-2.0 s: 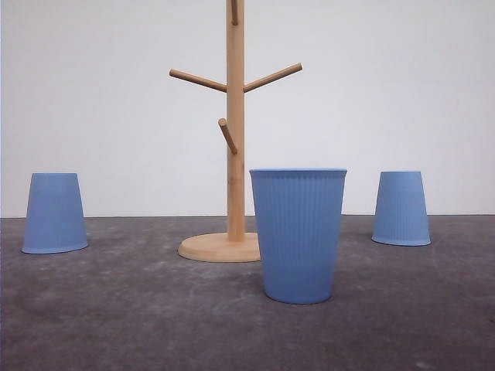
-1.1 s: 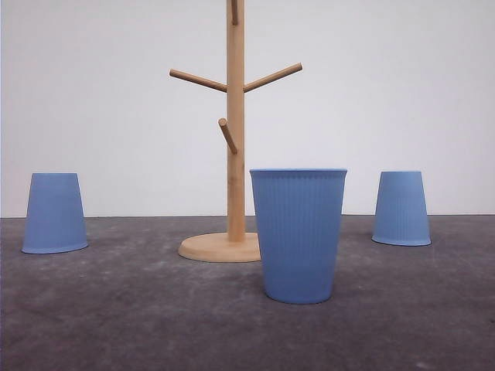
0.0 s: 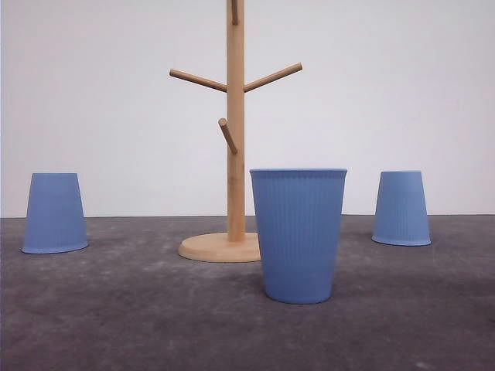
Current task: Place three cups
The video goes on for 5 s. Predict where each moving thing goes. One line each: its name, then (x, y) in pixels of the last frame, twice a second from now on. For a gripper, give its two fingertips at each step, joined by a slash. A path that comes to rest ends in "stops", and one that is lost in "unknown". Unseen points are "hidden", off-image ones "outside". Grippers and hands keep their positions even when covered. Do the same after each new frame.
blue ribbed cup: (55, 213) (55, 213) (55, 213) (55, 213) (55, 213) (55, 213) (56, 212) (65, 154) (81, 88) (111, 61) (150, 70)
robot's left gripper: outside outside outside/(26, 79) (28, 149)/(75, 138) (40, 202)/(85, 193) (44, 204)/(82, 197) (51, 200)/(77, 197) (51, 137)/(76, 131) (65, 87)/(85, 67) (96, 46)/(107, 19) (140, 78)/(150, 51)
robot's right gripper: outside outside (483, 30)/outside (480, 24)/outside (478, 22)/outside (478, 22)/outside (478, 22)/outside (478, 22)/outside (474, 14)/outside (468, 2)/(493, 12) (468, 2)/(493, 12)

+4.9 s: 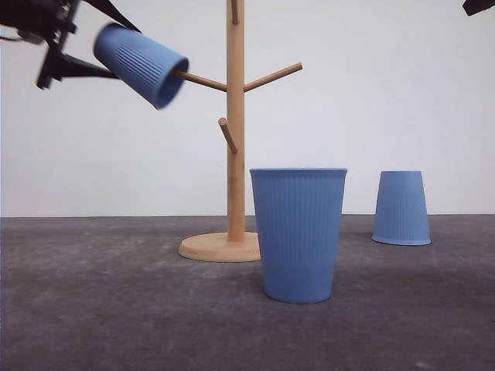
blue ribbed cup: (142, 66) (179, 87) (180, 90) (181, 94) stops
robot's left gripper: (130, 66)/(139, 39) (165, 88)/(175, 61) (166, 93)/(179, 54) (160, 93)/(174, 52) (80, 79)/(99, 54) (18, 77)/(45, 58) outside/(6, 86) outside/(8, 75) outside/(7, 76) outside/(4, 79) outside/(1, 81)
robot's right gripper: (468, 1)/(493, 12) (468, 2)/(493, 12) (468, 2)/(493, 12) (468, 2)/(493, 12) (468, 2)/(493, 12) (477, 6)/outside (478, 68)/outside (425, 100)/(466, 114) (382, 133)/(424, 145) (375, 186)/(417, 196) (377, 197)/(402, 202)

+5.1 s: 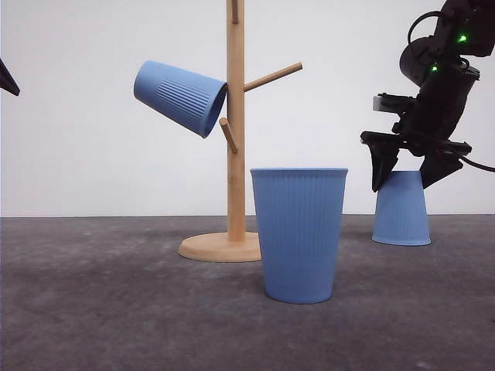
blue ribbed cup: (401, 209) (410, 150) (410, 99) (378, 74) (346, 50) (306, 60) (292, 77) (290, 91) stops
robot's right gripper: (377, 198)/(401, 201) (383, 156)/(408, 162) (397, 65)/(415, 84) (383, 32)/(397, 56) outside/(353, 25) (297, 20)/(311, 46) (284, 43)/(300, 69) (284, 57)/(304, 83) (285, 63)/(306, 89) (338, 7)/(364, 33) (365, 63)/(402, 90)

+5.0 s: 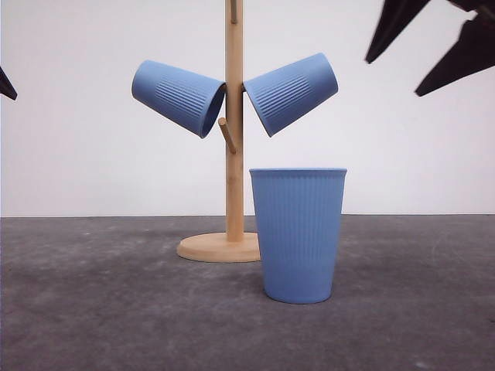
blue ribbed cup: (299, 233) (299, 233) (295, 198) (270, 97) (232, 25) hidden hidden hidden hidden hidden hidden
robot's left gripper: outside outside outside/(2, 85) (14, 83)/(39, 13) (77, 28)/outside (143, 11)/outside outside outside outside outside outside
robot's right gripper: (365, 63)/(402, 90) (315, 155)/(360, 177) (323, 224)/(323, 224) (294, 150)/(294, 150) (241, 13)/(241, 13) outside outside outside outside outside outside

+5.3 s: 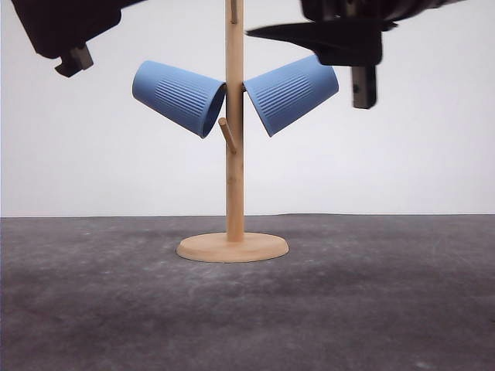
blue ribbed cup: hidden hidden (189, 53) (185, 90) (194, 114) (203, 137) (216, 145) (225, 153) stops
robot's left gripper: outside (177, 28)/outside (200, 43)/outside (211, 102)/(229, 52) (226, 132)/(241, 89) (215, 152)/(230, 112) (221, 159)/(239, 100) (222, 147)/(238, 80) (75, 115)/(104, 85) outside/(0, 64) outside
robot's right gripper: outside/(258, 19) outside outside outside outside outside outside outside (365, 4)/(372, 34) (467, 125)/(484, 133) (490, 152)/(491, 153)

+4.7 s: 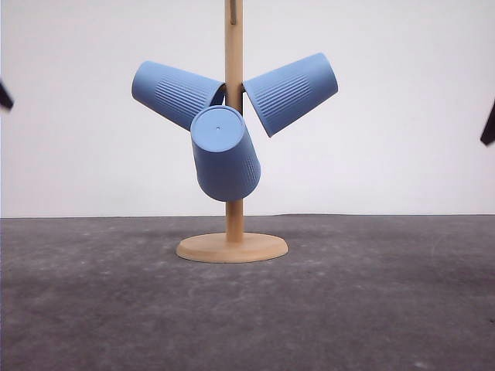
robot's right gripper: (481, 143)/outside (490, 152)/(491, 152) (483, 145)/(485, 145) (483, 144)/(484, 145) (483, 144)/(484, 145) outside outside stops

